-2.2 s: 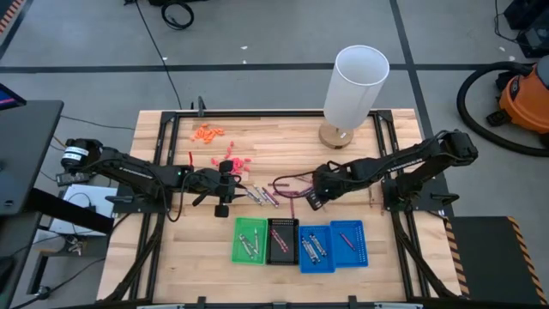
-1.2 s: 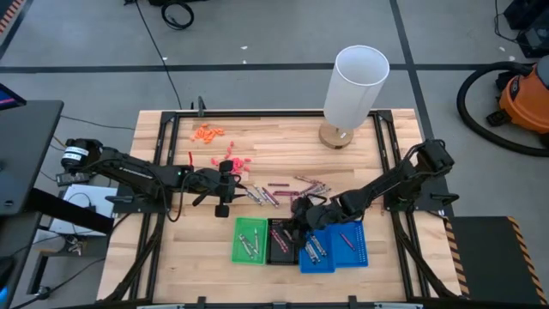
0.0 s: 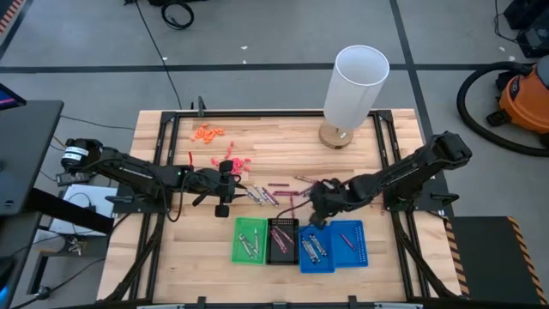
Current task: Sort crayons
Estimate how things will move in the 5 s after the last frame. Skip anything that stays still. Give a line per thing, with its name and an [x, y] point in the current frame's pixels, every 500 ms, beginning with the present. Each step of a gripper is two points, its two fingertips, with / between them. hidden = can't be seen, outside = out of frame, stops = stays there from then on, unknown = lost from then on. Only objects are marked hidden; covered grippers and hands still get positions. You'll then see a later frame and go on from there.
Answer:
pink crayon: [371, 197] [371, 197] [371, 197] [370, 196] [367, 196] [364, 195] [358, 194] [346, 193] [334, 191] [321, 200] [306, 215]
robot's right gripper: [312, 207]/[315, 203] [351, 197]/[356, 193] [362, 197]/[369, 193] [364, 196]/[372, 193] [366, 199]/[374, 195] [363, 197]/[370, 193] [353, 193]/[360, 189] [353, 194]/[355, 193] [337, 189]/[339, 188] [308, 188]/[309, 187] [291, 198]/[292, 197]

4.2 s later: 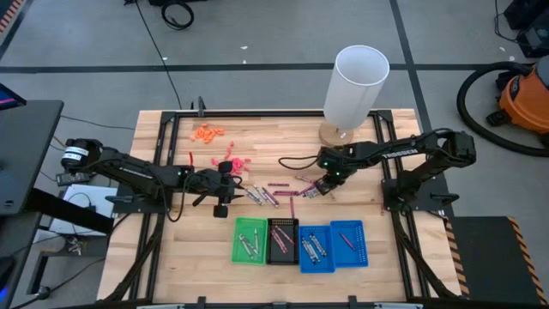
pink crayon: [329, 191] [315, 206] [300, 221] [286, 237] stops
robot's right gripper: [325, 187]/[326, 186] [297, 191]/[298, 190] [289, 204]/[289, 203] [279, 228]/[280, 227] [276, 236]/[277, 233] [279, 233]/[280, 229] [281, 213]/[282, 209] [279, 201]/[280, 196] [282, 185]/[284, 181] [275, 185]/[276, 181] [278, 185]/[278, 184]

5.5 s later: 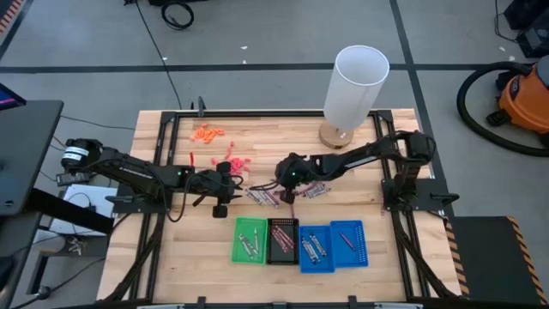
purple crayon: [280, 181] hidden hidden [346, 245] [344, 250] stops
robot's right gripper: [276, 182]/[277, 181] [296, 197]/[296, 196] [333, 228]/[334, 227] [345, 239]/[346, 238] [347, 243]/[351, 239] [371, 229]/[377, 225] [380, 218]/[384, 217] [370, 206]/[371, 205] [375, 206]/[375, 206] [384, 213]/[384, 213] [387, 213]/[387, 214]

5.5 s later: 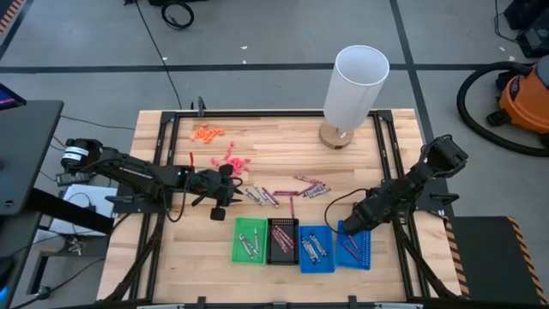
pink crayon: hidden hidden hidden hidden [366, 200] [366, 200] [366, 200] [366, 200] [366, 196] [358, 190] [344, 189]
robot's right gripper: [384, 216]/[385, 216] [388, 215]/[388, 215] [386, 212]/[386, 212] [362, 202]/[363, 202] [360, 191]/[361, 191] [361, 195]/[365, 190] [365, 193]/[367, 187] [366, 193]/[368, 187] [367, 195]/[368, 191] [354, 190]/[354, 188] [336, 185]/[336, 184]

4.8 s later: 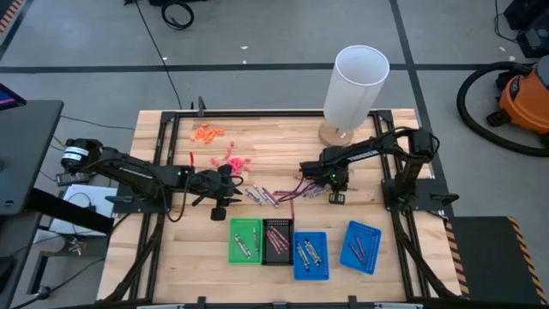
pink crayon: [347, 189] [340, 188] [333, 187] hidden hidden [278, 231] [274, 238] stops
robot's left gripper: [242, 195]/[241, 200] [242, 195]/[241, 200] [242, 195]/[241, 200] [242, 195]/[241, 200] [242, 195]/[241, 200] [241, 195]/[241, 201] [241, 195]/[240, 201] [242, 195]/[241, 200] [244, 185]/[244, 191] stops
robot's right gripper: [342, 188]/[342, 187] [332, 180]/[332, 178] [326, 184]/[327, 182] [326, 196]/[327, 195] [301, 213]/[301, 211] [273, 233]/[273, 231] [271, 243]/[271, 240] [275, 228]/[275, 223] [283, 201]/[284, 196] [294, 183]/[295, 179] [293, 178]/[294, 174]

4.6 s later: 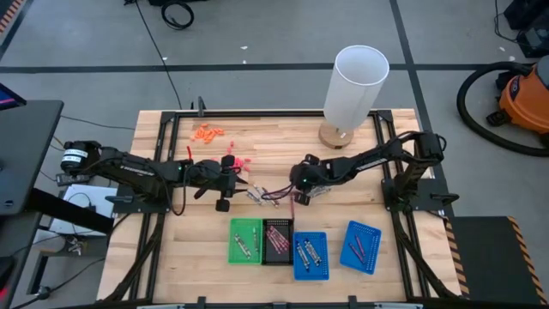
robot's right gripper: [294, 182]/[295, 178] [294, 179]/[295, 174] [296, 178]/[296, 176] [286, 178]/[286, 177] [274, 191]/[275, 190] [271, 215]/[271, 214] [268, 231]/[268, 229] [271, 229]/[271, 224] [282, 202]/[284, 198] [299, 189]/[302, 183] [304, 180]/[307, 174]

